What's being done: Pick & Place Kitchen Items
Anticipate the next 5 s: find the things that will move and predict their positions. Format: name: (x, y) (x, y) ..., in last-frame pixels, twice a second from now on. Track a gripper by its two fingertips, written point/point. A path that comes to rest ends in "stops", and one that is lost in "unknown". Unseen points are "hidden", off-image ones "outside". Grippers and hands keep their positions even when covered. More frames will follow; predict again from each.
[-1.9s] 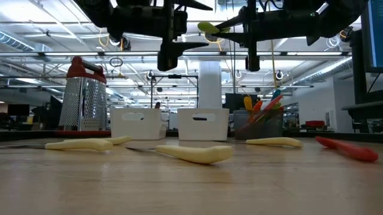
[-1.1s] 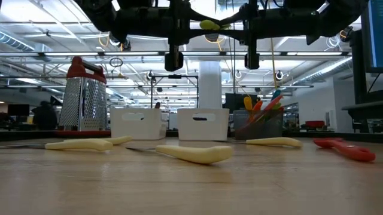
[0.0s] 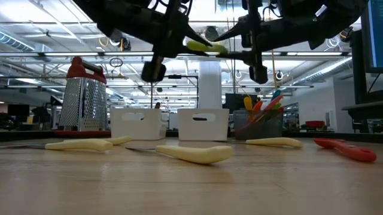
green plastic spoon: (207, 47) (179, 64) (172, 51) (153, 64) (147, 81) (148, 92) (148, 102) (150, 112) stops
robot's left gripper: (208, 52)/(209, 49) (183, 68)/(186, 64) (179, 51)/(181, 49) (156, 70)/(158, 68) (162, 85)/(163, 84) (162, 98)/(164, 97) (154, 105)/(156, 103) (150, 108)/(159, 103) (166, 69)/(174, 58) (165, 50)/(175, 35) (128, 43)/(137, 30)
robot's right gripper: (213, 41)/(215, 54) (215, 41)/(220, 67) outside/(226, 28) outside/(235, 17) outside/(235, 18) outside/(236, 25) outside/(236, 25) outside/(236, 25) outside/(236, 25) (244, 2)/(238, 31) (237, 15)/(235, 41)

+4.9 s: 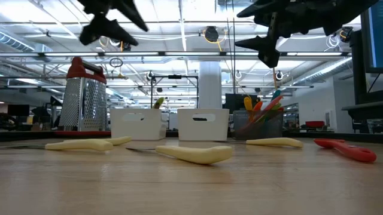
red plastic spoon: (345, 149) (345, 149) (345, 149) (345, 149) (345, 149) (345, 149) (348, 148) (355, 146) (317, 112) (268, 70) (238, 39)
robot's left gripper: (140, 45)/(150, 31) (99, 36)/(102, 20) (87, 44)/(86, 27) (87, 44)/(86, 27) (89, 45)/(88, 30) (87, 46)/(85, 31) (86, 46)/(84, 31) (87, 45)/(85, 30) (86, 45)/(84, 29) (85, 44)/(82, 29) (95, 27)/(92, 6)
robot's right gripper: (237, 16)/(235, 42) (248, 17)/(248, 46) (338, 34)/(360, 69) (332, 88)/(370, 105) (324, 110)/(363, 122) (319, 148)/(361, 159) (343, 168)/outside (371, 169)/(374, 169) (353, 155)/(357, 156) (270, 88)/(272, 90) (221, 41)/(222, 43)

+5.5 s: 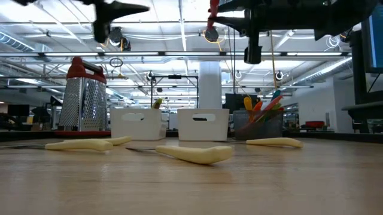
red plastic spoon: (213, 11) (213, 5) (217, 3) (221, 2) (224, 2) (222, 11) (207, 38) (167, 43) (147, 64) (145, 82) (144, 91)
robot's left gripper: (150, 6)/outside (202, 3)/outside (219, 13)/outside (251, 5)/outside (248, 11)/outside (247, 15)/(249, 8) (228, 49)/(232, 44) (181, 58)/(182, 56) (153, 73)/(155, 72) (149, 87)/(151, 86) (154, 97)/(156, 97)
robot's right gripper: (208, 16)/(208, 19) (211, 5)/(210, 8) (212, 4)/(211, 6) (213, 3)/(213, 6) (213, 4)/(213, 6) (213, 5)/(212, 8) (214, 10)/(212, 32) stops

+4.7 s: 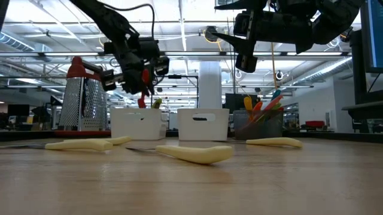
red plastic spoon: (144, 89) (145, 93) (144, 105) (145, 115) stops
robot's left gripper: (150, 95)/(152, 95) (153, 97)/(155, 96) (148, 105)/(154, 103) (145, 100)/(157, 94) (144, 71)/(154, 64) (140, 44)/(152, 32) (129, 30)/(144, 18) (118, 58)/(139, 46) (83, 100)/(108, 95) (96, 107)/(108, 105) (97, 114)/(104, 114)

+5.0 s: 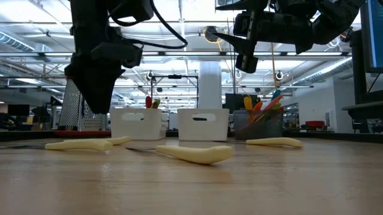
knife with pale yellow handle: (71, 143) (71, 143) (71, 143) (71, 143) (71, 143) (71, 143) (71, 143) (68, 139) (81, 121) (100, 97) (118, 70)
robot's left gripper: (97, 114)/(104, 114) (87, 127)/(95, 128) (75, 149)/(81, 151) (78, 154)/(79, 155) (80, 152)/(81, 153) (84, 145)/(84, 146) (81, 145)/(82, 145) (79, 142)/(79, 142) (93, 126)/(94, 126) (122, 101)/(122, 100) (148, 71)/(149, 70)
robot's right gripper: (215, 10)/(212, 33) (215, 11)/(212, 33) (212, 15)/(210, 36) (211, 17)/(209, 37) (210, 18)/(209, 38) (210, 18)/(209, 38) (210, 18)/(209, 38) (210, 18)/(209, 38) (210, 17)/(209, 38) (214, 13)/(211, 34) outside/(220, 12)

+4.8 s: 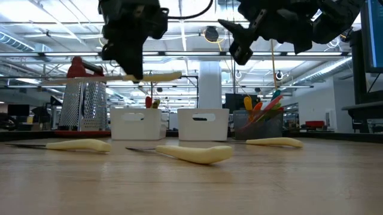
knife with pale yellow handle: (112, 79) (127, 58) (137, 46) (147, 28) (163, 18) (181, 15) (183, 14) (183, 15) (186, 23) (190, 42) (213, 71)
robot's left gripper: (139, 82)/(140, 81) (155, 62)/(156, 60) (170, 52)/(171, 50) (178, 41)/(180, 38) (185, 36)/(187, 34) (198, 29)/(200, 26) (198, 29)/(200, 27) (200, 34)/(202, 31) (201, 38)/(204, 34) (194, 55)/(207, 40) (173, 74)/(185, 64)
robot's right gripper: outside/(218, 21) (225, 4)/(214, 18) (214, 33)/(206, 35) (211, 34)/(204, 29) (211, 41)/(205, 31) (210, 51)/(204, 39) (199, 56)/(195, 45) (199, 54)/(198, 49) (204, 59)/(203, 57) (216, 76)/(215, 74) (250, 100)/(249, 98)

